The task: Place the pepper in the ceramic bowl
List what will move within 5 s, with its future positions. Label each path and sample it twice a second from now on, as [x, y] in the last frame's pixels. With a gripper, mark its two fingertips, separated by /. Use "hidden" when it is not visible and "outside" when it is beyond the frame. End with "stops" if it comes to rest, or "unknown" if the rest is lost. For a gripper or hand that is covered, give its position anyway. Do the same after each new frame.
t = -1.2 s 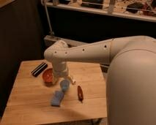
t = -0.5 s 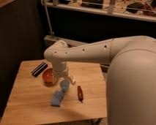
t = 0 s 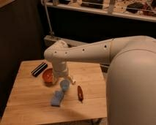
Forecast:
red pepper: [80, 94] [80, 94] [80, 94] [80, 94] [80, 94] [80, 94] [80, 94] [78, 94] [78, 91] [80, 84] [77, 75]
robot's right gripper: [54, 82]/[71, 80] [54, 82]/[71, 80] [54, 82]/[71, 80] [66, 83]/[83, 83] [70, 89]/[87, 90] [70, 92]/[86, 93] [71, 93]/[86, 93] [73, 94]/[80, 94] [77, 95]/[77, 95] [82, 84]/[83, 84] [78, 76]/[79, 76]

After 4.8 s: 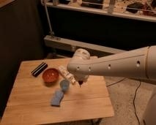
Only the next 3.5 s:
red pepper: [81, 78] [71, 71] [61, 64] [52, 65] [48, 70] [50, 73] stops
robot's right gripper: [81, 79]/[82, 79] [72, 69]/[74, 69] [62, 63]/[63, 63] [49, 66]/[50, 66] [45, 71]/[47, 70] [45, 77]/[55, 73] [43, 75]/[57, 70] [44, 76]/[58, 72]

